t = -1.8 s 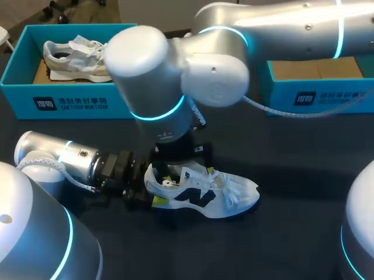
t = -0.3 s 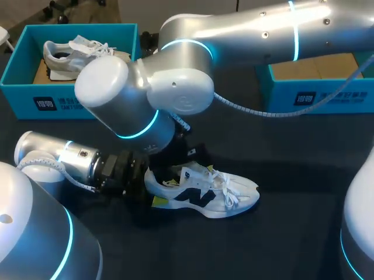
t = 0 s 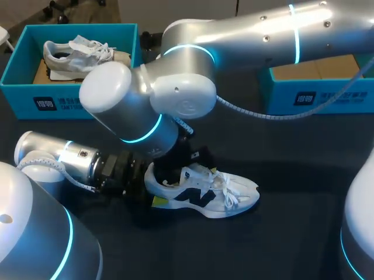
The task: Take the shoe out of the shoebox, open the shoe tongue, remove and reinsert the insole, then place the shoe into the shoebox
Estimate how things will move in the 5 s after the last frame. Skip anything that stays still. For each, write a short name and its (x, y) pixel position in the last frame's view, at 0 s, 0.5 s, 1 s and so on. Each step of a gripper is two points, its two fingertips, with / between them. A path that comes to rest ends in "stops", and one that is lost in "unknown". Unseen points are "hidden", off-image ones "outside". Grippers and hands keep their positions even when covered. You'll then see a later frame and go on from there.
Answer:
robot's right gripper: (183, 184)/(212, 172) (191, 185)/(221, 173) (197, 179)/(228, 171) (200, 175)/(233, 172) (205, 171)/(231, 172) (209, 169)/(216, 169) (218, 168)/(219, 168) (234, 175)/(235, 175) (245, 180)/(245, 180) (242, 181)/(253, 184) (230, 168)/(257, 166)

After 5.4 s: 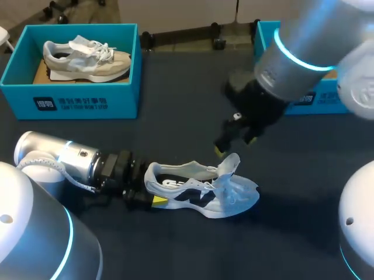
robot's right gripper: (219, 155)/(243, 143) (205, 150)/(207, 146) (193, 149)/(193, 149) (181, 170)/(181, 170) (179, 171)/(179, 171) (179, 175)/(179, 175) (176, 180)/(176, 180) (188, 183)/(188, 183) (198, 186)/(199, 178) (198, 193)/(200, 182) (197, 196)/(197, 192)

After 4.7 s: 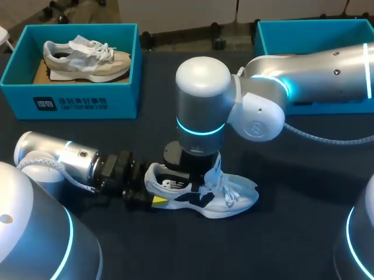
black insole: (202, 191) (202, 192) (202, 192) (202, 191) (201, 189) (199, 185) stops
robot's right gripper: (197, 195)/(199, 185) (196, 198)/(197, 196) (196, 196)/(197, 195) (200, 191)/(200, 191) (201, 186)/(201, 186) (197, 181)/(196, 176) (196, 184)/(193, 167) (189, 173)/(185, 161) (182, 172)/(179, 163) (181, 165)/(181, 165) (182, 169)/(178, 160)

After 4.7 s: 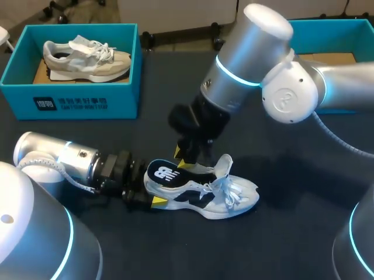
black insole: (198, 184) (198, 184) (198, 184) (197, 184) (193, 183) (190, 182) (189, 181) (188, 181) (184, 176) (182, 174) (172, 144)
robot's right gripper: (181, 167)/(178, 160) (181, 171)/(177, 161) (180, 173)/(176, 165) (178, 176)/(177, 174) (169, 172)/(169, 171) (172, 176)/(167, 169) (176, 179)/(172, 173) (173, 180)/(171, 176) (165, 171)/(165, 170) (166, 170)/(166, 170) (156, 139)/(156, 138)

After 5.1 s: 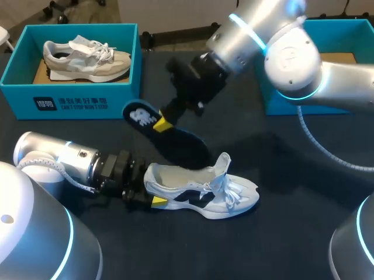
black insole: (170, 137) (174, 131) (182, 102) (195, 89) (215, 79) (233, 75) (245, 82) (258, 86) (262, 90) (264, 92) (264, 92)
robot's left gripper: (173, 178)/(167, 200) (173, 178)/(167, 200) (173, 178)/(167, 200) (173, 178)/(167, 200) (173, 178)/(167, 200) (173, 178)/(167, 200) (173, 178)/(167, 200) (173, 178)/(167, 200) (173, 178)/(167, 200) (167, 175)/(160, 201) (153, 176)/(148, 201)
robot's right gripper: (156, 129)/(155, 128) (165, 124)/(165, 123) (171, 90)/(171, 89) (196, 83)/(196, 82) (213, 55)/(213, 54) (232, 58)/(232, 58) (243, 66)/(243, 66) (259, 69)/(259, 69) (262, 74)/(262, 74) stops

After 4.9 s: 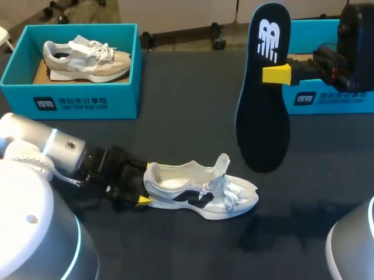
white sneaker with black logo: (201, 191) (201, 191) (201, 191) (201, 191) (201, 191) (201, 191) (201, 191) (201, 191) (201, 191) (198, 190) (189, 188)
robot's left gripper: (155, 175)/(150, 201) (148, 173)/(141, 198) (149, 171)/(141, 196) (151, 167)/(142, 193) (152, 167)/(144, 194) (159, 160)/(150, 187) (171, 145)/(161, 173) (187, 149)/(181, 173) (193, 162)/(190, 177) (193, 173)/(193, 174) (192, 170)/(191, 171)

